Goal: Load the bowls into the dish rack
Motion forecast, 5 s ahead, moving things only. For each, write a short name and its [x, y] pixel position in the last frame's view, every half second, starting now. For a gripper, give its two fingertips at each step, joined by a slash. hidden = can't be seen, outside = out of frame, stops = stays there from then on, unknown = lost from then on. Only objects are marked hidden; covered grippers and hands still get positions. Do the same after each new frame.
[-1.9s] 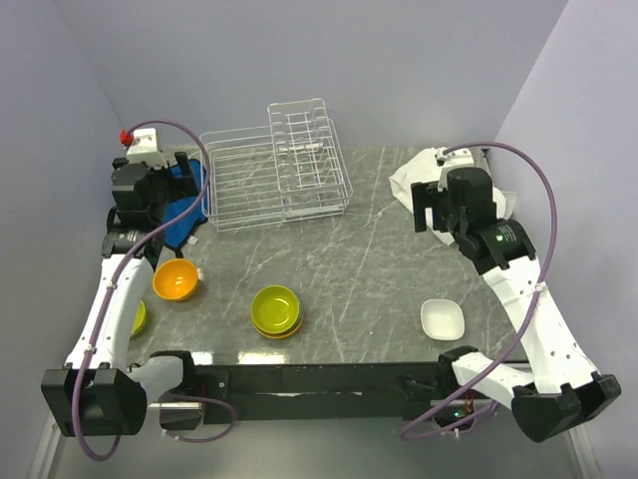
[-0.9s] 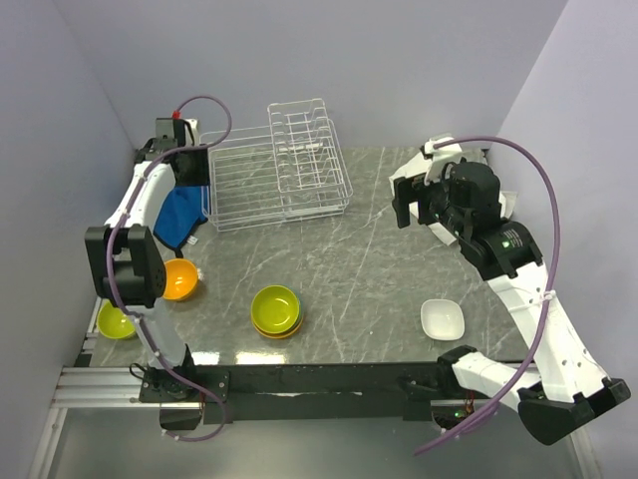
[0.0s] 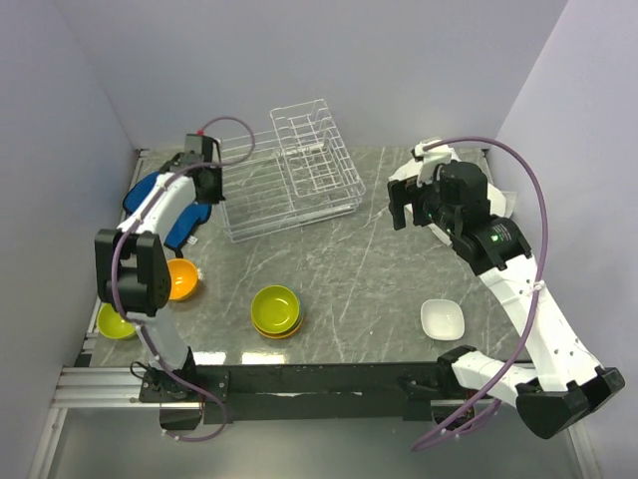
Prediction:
white wire dish rack: [291, 173] [305, 184] [305, 184] [305, 184] [305, 184] [305, 184] [305, 183] [307, 178] [313, 177] [319, 177] [332, 175]
robot's left gripper: [218, 202]/[218, 202] [242, 223]/[262, 225] [155, 196]/[191, 185] [122, 220]/[158, 200] [126, 218]/[163, 201] [128, 221]/[164, 203] [129, 223]/[165, 205] [130, 222]/[166, 205] [135, 224]/[171, 209] [145, 227]/[181, 215] [153, 229]/[188, 219]
robot's right gripper: [390, 205]/[426, 192] [388, 214]/[422, 198] [311, 211]/[338, 188] [255, 217]/[277, 201] [231, 239]/[250, 222] [241, 233]/[252, 223] [245, 236]/[251, 230] [262, 233]/[262, 233] [298, 247]/[298, 247] [331, 243]/[331, 243] [362, 236]/[362, 236]

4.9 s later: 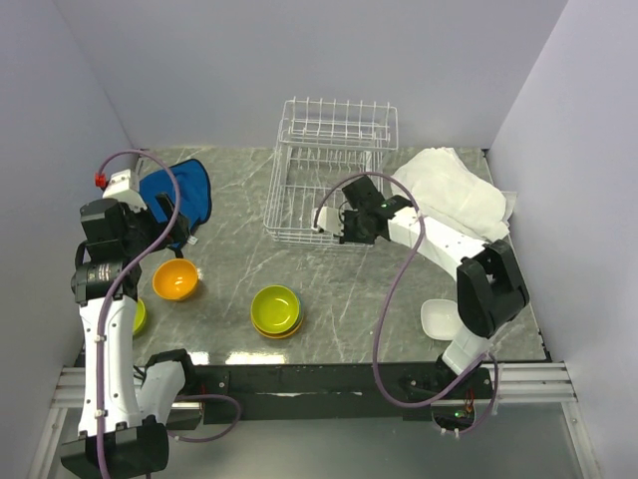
white wire dish rack: [331, 174] [341, 182] [347, 185] stops
robot's left gripper: [152, 230]/[188, 219] [154, 232]/[189, 222] [158, 233]/[193, 224] [170, 228]/[203, 224] [157, 221]/[192, 214] [149, 220]/[185, 212] [149, 217]/[185, 209] [159, 212]/[193, 206] [169, 212]/[202, 208] stops
robot's right gripper: [359, 235]/[359, 235] [373, 245]/[373, 245] [384, 251]/[384, 251] [388, 239]/[394, 214] [398, 262]/[420, 252] [398, 281]/[417, 280] [397, 265]/[419, 260] [429, 329]/[438, 304] [425, 339]/[427, 318] [424, 345]/[427, 327] [423, 338]/[428, 324]

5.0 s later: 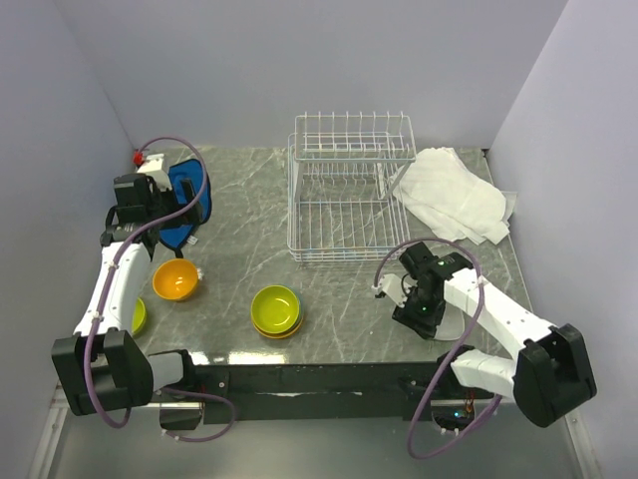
square green bowl with white interior: [443, 319] [444, 319] hidden hidden [375, 169] [320, 122] [304, 107] [303, 111] [306, 120] [307, 128] [307, 128]
robot's left gripper: [169, 212]/[202, 208] [168, 212]/[201, 207] [166, 206]/[199, 202] [172, 190]/[205, 187] [184, 195]/[217, 194] [197, 220]/[227, 220] [197, 222]/[228, 225] [195, 220]/[226, 223] [195, 221]/[225, 224] [193, 219]/[223, 221] [186, 212]/[218, 214]
robot's right gripper: [423, 338]/[428, 324] [425, 333]/[428, 327] [433, 326]/[433, 326] [436, 258]/[436, 258] [372, 184]/[372, 184] [315, 135]/[315, 135] [307, 119]/[307, 119] [306, 125]/[306, 125] [312, 127]/[312, 127] [314, 135]/[314, 135] [325, 133]/[328, 133]

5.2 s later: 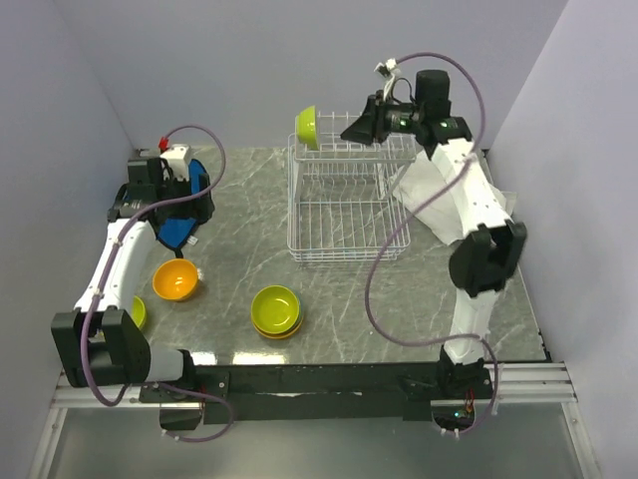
round lime green bowl: [275, 308] [275, 308] [275, 308] [275, 308] [275, 308] [275, 308] [274, 308] [271, 274] [266, 213] [311, 113] [335, 96]
robot's left gripper: [181, 204]/[214, 207] [167, 202]/[203, 206] [163, 220]/[200, 222] [164, 222]/[201, 225] [163, 224]/[200, 226] [166, 227]/[203, 229] [168, 228]/[205, 231] [169, 229]/[206, 232] [168, 216]/[205, 219] [181, 191]/[216, 200] [194, 181]/[226, 195]
robot's right gripper: [339, 137]/[343, 134] [324, 299]/[321, 287] [292, 324]/[289, 314] [283, 333]/[278, 321] [282, 337]/[277, 324] [281, 335]/[278, 325] [280, 332]/[280, 329] [281, 325]/[281, 325] [270, 270]/[270, 270] [311, 118]/[311, 118] [341, 90]/[341, 90]

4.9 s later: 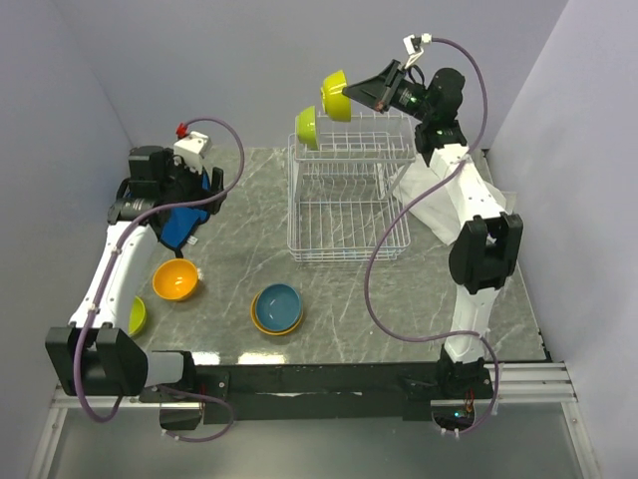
round lime green bowl: [336, 96] [327, 101] [328, 103] [322, 114] [320, 120] [323, 123] stops
robot's left gripper: [194, 181]/[226, 194] [192, 181]/[223, 195] [191, 182]/[222, 197] [195, 183]/[225, 198] [201, 186]/[231, 201] [209, 185]/[238, 201] [214, 184]/[242, 200] [215, 182]/[244, 199] [210, 176]/[240, 192] [192, 186]/[227, 199] [160, 228]/[200, 235]
robot's right gripper: [341, 90]/[341, 90] [336, 92]/[336, 92] [337, 93]/[337, 93] [331, 101]/[331, 101] [327, 110]/[327, 110] [335, 111]/[335, 111] [333, 117]/[333, 117] [331, 117]/[333, 120] [339, 118]/[342, 124] [338, 180]/[347, 169] [306, 315]/[299, 302]

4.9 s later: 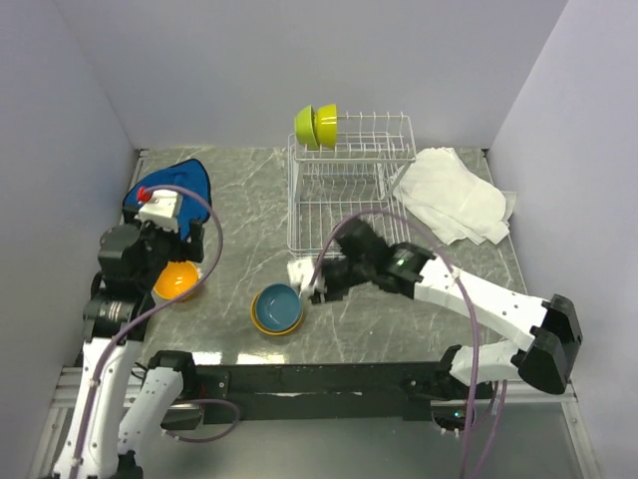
blue bowl: [278, 307] [278, 307] [278, 307] [278, 307] [278, 307] [278, 307] [274, 295] [299, 187] [335, 99] [360, 92] [355, 104]
robot's left gripper: [165, 219]/[205, 228] [155, 234]/[195, 240] [151, 236]/[192, 241] [151, 236]/[191, 240] [151, 236]/[191, 240] [149, 237]/[189, 240] [150, 237]/[190, 239] [147, 226]/[188, 228] [180, 204]/[211, 205] [173, 182]/[205, 190] [160, 189]/[192, 202]
robot's right gripper: [308, 297]/[304, 281] [296, 319]/[288, 311] [302, 323]/[296, 318] [299, 321]/[297, 319] [300, 320]/[297, 318] [300, 319]/[299, 318] [293, 314]/[293, 314] [268, 250]/[268, 250] [356, 78]/[356, 78] [369, 89]/[369, 89] [365, 98]/[365, 98]

